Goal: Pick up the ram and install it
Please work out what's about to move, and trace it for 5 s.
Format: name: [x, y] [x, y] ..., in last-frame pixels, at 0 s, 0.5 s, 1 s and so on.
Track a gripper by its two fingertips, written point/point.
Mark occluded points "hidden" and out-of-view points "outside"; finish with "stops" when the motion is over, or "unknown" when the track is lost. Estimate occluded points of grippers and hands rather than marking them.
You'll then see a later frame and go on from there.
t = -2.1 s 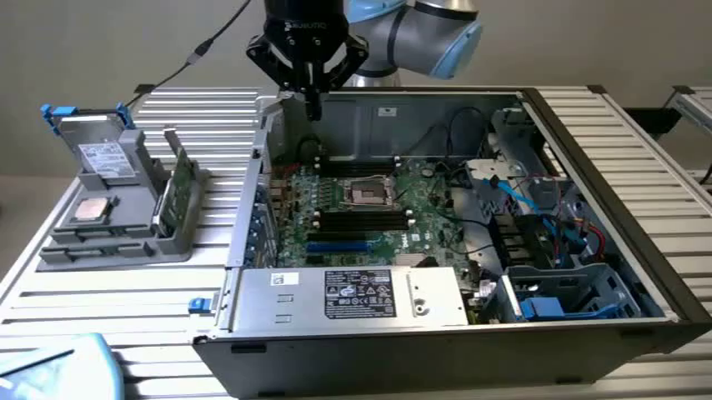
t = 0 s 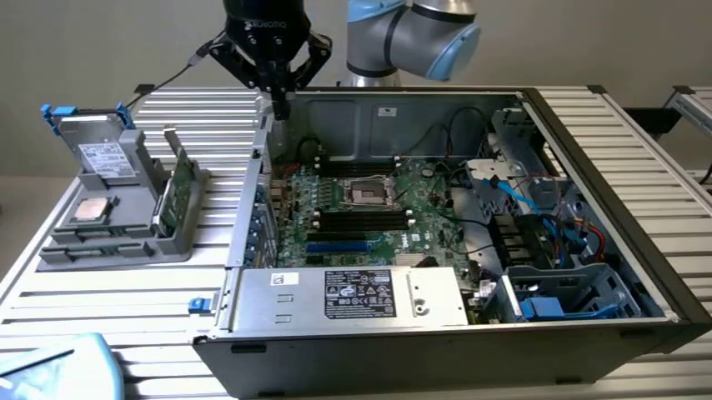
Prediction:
gripper: [284, 114]/[284, 114] [265, 114]/[265, 114] [247, 116]/[246, 116] [228, 119]/[227, 119] [210, 123]/[210, 123] [192, 126]/[192, 126] [174, 128]/[173, 128] [155, 130]/[155, 130] [138, 134]/[138, 134] [121, 137]/[121, 137] [105, 141]/[104, 141]

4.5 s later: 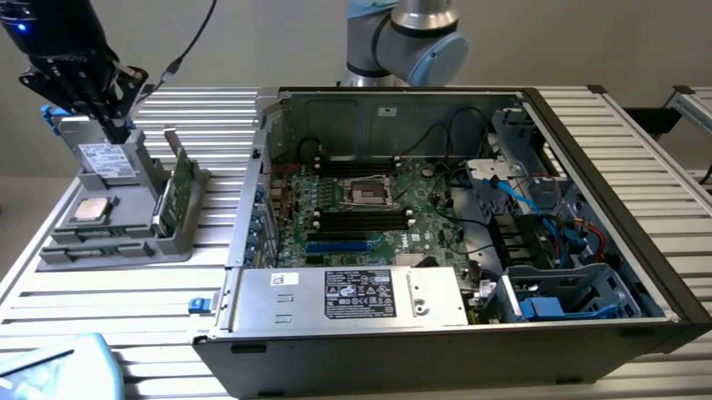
gripper: [121, 137]/[121, 137] [105, 141]/[104, 141] [85, 146]/[85, 146] [70, 153]/[70, 153] [65, 158]/[65, 158] stops

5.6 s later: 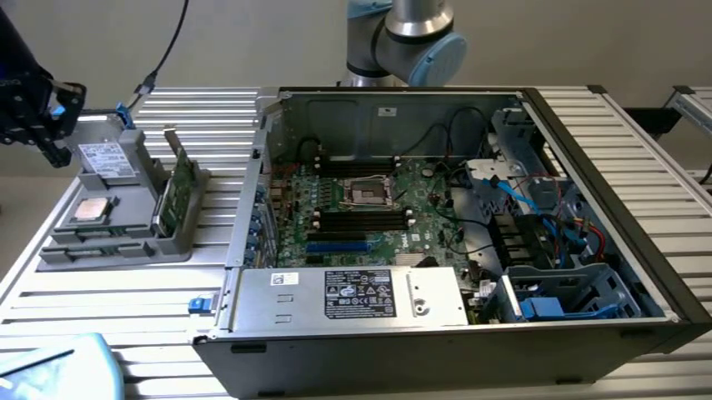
gripper: [63, 159]/[62, 159] [62, 159]/[62, 159] [62, 160]/[61, 160] [60, 161]/[60, 161] [59, 163]/[59, 163] [58, 164]/[57, 164] [57, 166]/[57, 166] [58, 169]/[57, 169] [58, 172]/[58, 172] [59, 175]/[58, 175] [60, 178]/[59, 178]

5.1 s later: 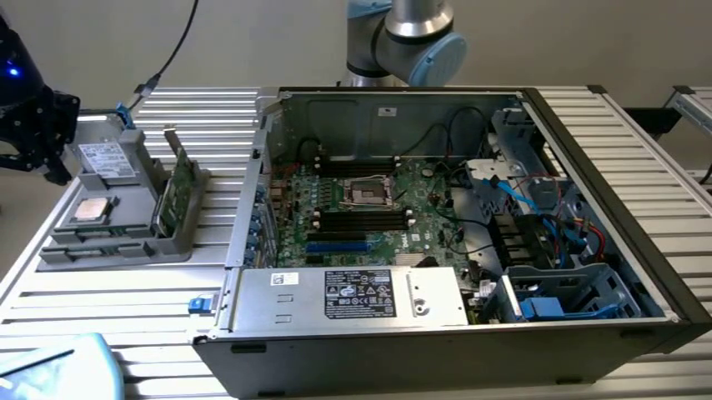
gripper: [60, 178]/[59, 179] [61, 181]/[61, 181] [63, 183]/[63, 183] [65, 185]/[64, 185] [66, 186]/[66, 187] [66, 187]/[66, 187] [66, 187]/[66, 187] [67, 184]/[64, 189] [68, 182]/[63, 191] stops

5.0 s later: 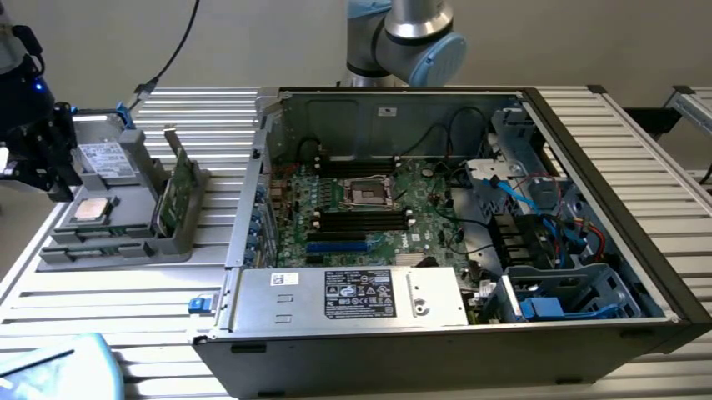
gripper: [71, 183]/[63, 197] [73, 190]/[65, 204] [75, 196]/[68, 209] [78, 201]/[71, 215] [81, 206]/[75, 220] [84, 211]/[78, 225] [86, 217]/[80, 231] [89, 223]/[83, 237] [93, 228]/[88, 242] [98, 232]/[92, 246] [101, 236]/[95, 250]

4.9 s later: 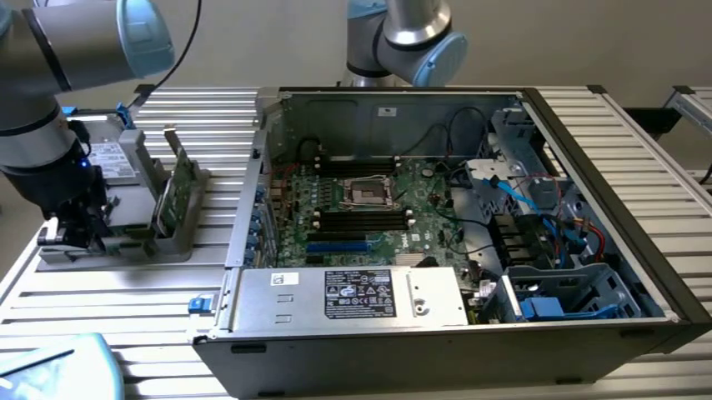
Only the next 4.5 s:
gripper: [100, 236]/[95, 249] [103, 240]/[98, 253] [106, 243]/[101, 257] stops

